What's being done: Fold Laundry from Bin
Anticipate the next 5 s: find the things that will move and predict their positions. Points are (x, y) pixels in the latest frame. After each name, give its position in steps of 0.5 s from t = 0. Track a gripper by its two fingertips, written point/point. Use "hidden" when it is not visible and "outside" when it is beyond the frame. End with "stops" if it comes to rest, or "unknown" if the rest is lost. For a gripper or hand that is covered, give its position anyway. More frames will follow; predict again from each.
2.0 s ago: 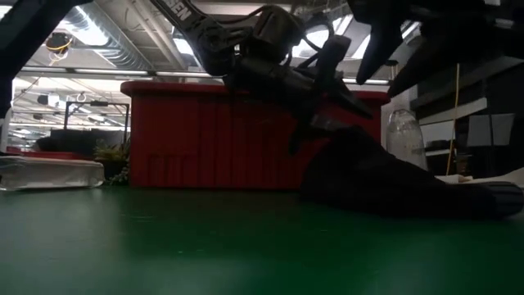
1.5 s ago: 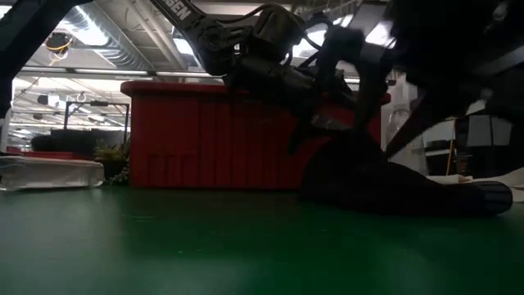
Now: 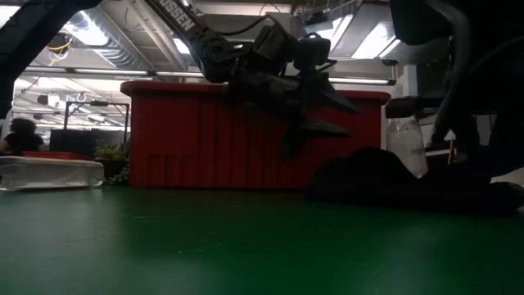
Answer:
black garment: (407, 185) (423, 186) (427, 186) (427, 186) (427, 186) (427, 187) (427, 190) stops
left gripper: (359, 112)/(350, 135) (357, 112)/(354, 128) (363, 143)/(359, 152) (370, 152)/(364, 159) (370, 154)/(364, 161) (366, 169)/(358, 175) (358, 189)/(347, 194) (357, 190)/(347, 195) (358, 190)/(348, 195) (361, 189)/(352, 194) (364, 188)/(356, 193)
right gripper: (470, 182)/(490, 187) (503, 181)/(517, 185) (509, 179)/(522, 185) (489, 150)/(510, 158) (438, 101)/(468, 115) (378, 137)/(394, 150) (381, 164)/(397, 177) (381, 153)/(394, 168) (355, 119)/(368, 132) (359, 126)/(372, 139) (362, 134)/(377, 146)

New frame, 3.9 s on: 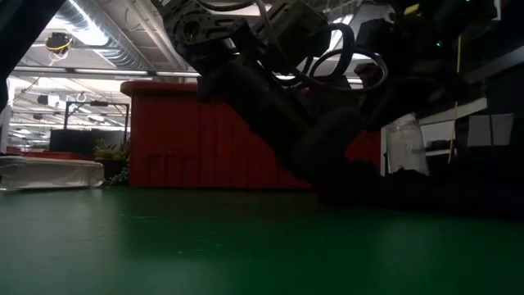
left gripper: (357, 190)/(347, 195) (360, 189)/(351, 194) (364, 188)/(355, 193) (375, 174)/(367, 179) (378, 170)/(370, 176) (367, 175)/(359, 180) (347, 193)/(337, 197) (346, 193)/(337, 197) (346, 193)/(337, 197) (346, 193)/(337, 197) (351, 187)/(342, 192)
right gripper: (355, 117)/(367, 130) (358, 125)/(371, 137) (362, 132)/(376, 145) (362, 125)/(380, 138) (394, 130)/(419, 140) (439, 170)/(467, 178) (480, 163)/(512, 171) (480, 140)/(513, 143) (445, 160)/(469, 151) (442, 167)/(478, 171) (456, 173)/(486, 179)

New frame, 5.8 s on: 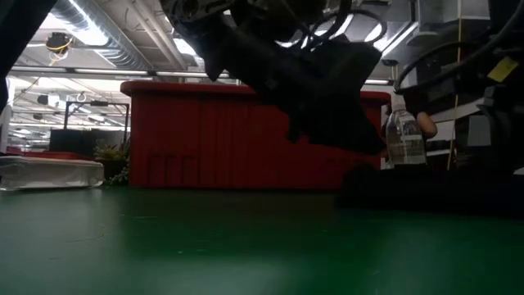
left gripper: (386, 147)/(378, 153) (398, 110)/(391, 116) (404, 82)/(391, 100) (415, 113)/(405, 124) (426, 144)/(419, 148) (416, 152)/(410, 157) (409, 174)/(400, 179) (401, 175)/(389, 179) (395, 169)/(382, 174) (396, 164)/(383, 170) (393, 163)/(381, 169)
right gripper: (497, 182)/(511, 185) (497, 182)/(511, 185) (497, 182)/(511, 185) (497, 182)/(511, 185) (497, 182)/(511, 185) (498, 182)/(512, 185) (499, 182)/(513, 185) (506, 181)/(518, 185) (512, 179)/(522, 184) (510, 173)/(520, 178) (490, 159)/(506, 168)

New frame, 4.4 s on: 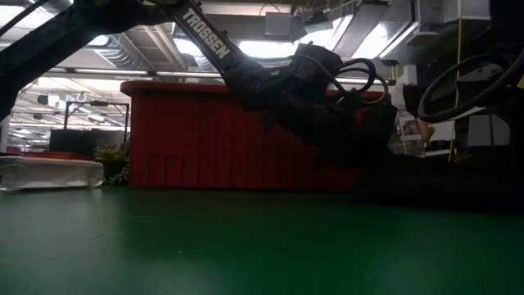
left gripper: (396, 165)/(383, 170) (394, 163)/(381, 169) (391, 162)/(379, 168) (393, 163)/(380, 169) (396, 168)/(379, 174) (399, 178)/(378, 183) (402, 174)/(377, 180) (404, 152)/(378, 158) (394, 164)/(372, 170) (385, 177)/(366, 182) (376, 189)/(360, 193)
right gripper: (514, 176)/(522, 180) (494, 162)/(509, 170) (474, 148)/(495, 159) (483, 165)/(504, 172) (489, 182)/(511, 186) (482, 189)/(506, 193) (478, 188)/(503, 192) (479, 175)/(504, 179) outside outside outside

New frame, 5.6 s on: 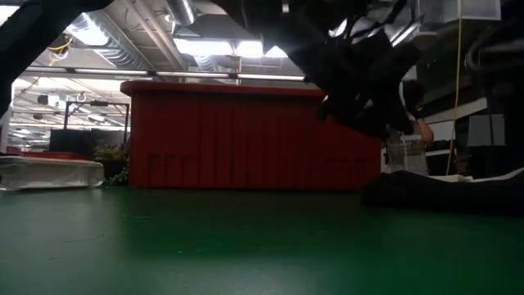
yellow T-shirt: hidden hidden hidden hidden hidden hidden (259, 115) (265, 83) (260, 50) (255, 39) (254, 38)
left gripper: (413, 133)/(389, 139) (385, 140)/(361, 143) (364, 86)/(344, 94) (333, 47)/(316, 57) (267, 70)/(253, 75) (244, 102)/(229, 102) (255, 77)/(248, 78) outside outside outside outside
right gripper: outside outside outside (481, 110)/(503, 119) (406, 92)/(420, 100) (355, 87)/(371, 95) (348, 77)/(364, 86) outside outside outside outside

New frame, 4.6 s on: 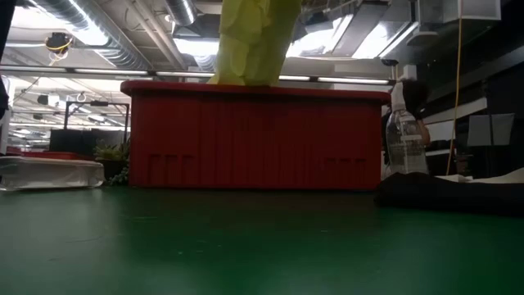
yellow T-shirt: (255, 38) (254, 38) (254, 38) (254, 37) (255, 36) (270, 38) (310, 56) (331, 63) stops
left gripper: outside outside outside outside outside outside outside outside (274, 53)/(266, 64) (278, 76)/(266, 83) (266, 66)/(260, 71)

